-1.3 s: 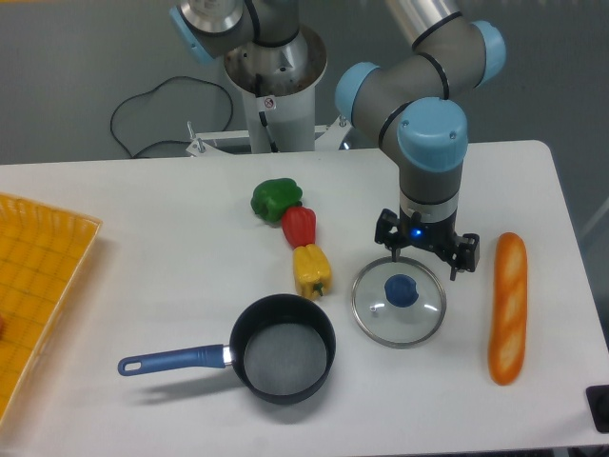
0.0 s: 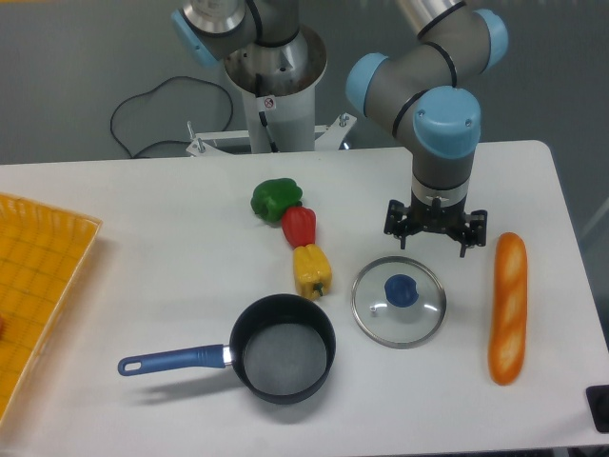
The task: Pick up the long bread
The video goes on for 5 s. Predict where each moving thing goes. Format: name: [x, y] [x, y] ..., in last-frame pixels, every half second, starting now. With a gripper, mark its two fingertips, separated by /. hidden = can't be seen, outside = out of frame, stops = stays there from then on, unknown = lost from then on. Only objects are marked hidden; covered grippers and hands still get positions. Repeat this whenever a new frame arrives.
long bread baguette: [508, 308] [508, 308] [508, 308] [508, 308] [508, 308] [508, 308] [507, 309] [508, 309] [511, 307] [513, 306] [490, 303]
gripper: [460, 251]/[406, 246] [485, 262]/[431, 263] [525, 260]/[472, 264] [532, 273]/[480, 278] [533, 273]/[483, 278] [527, 280]/[478, 281] [522, 278]/[486, 278] [513, 279]/[495, 279] [509, 279]/[500, 279] [516, 273]/[508, 274] [512, 261]/[503, 262]

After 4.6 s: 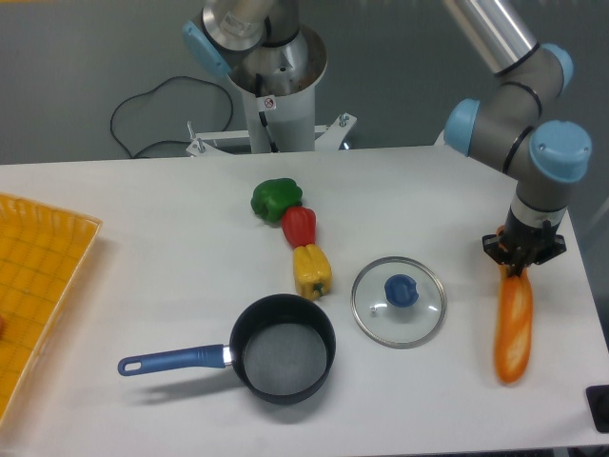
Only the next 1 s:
long bread baguette: [514, 306] [483, 302] [452, 298]
gripper: [516, 274]/[508, 274] [508, 258]/[499, 258] [467, 249]/[458, 249]

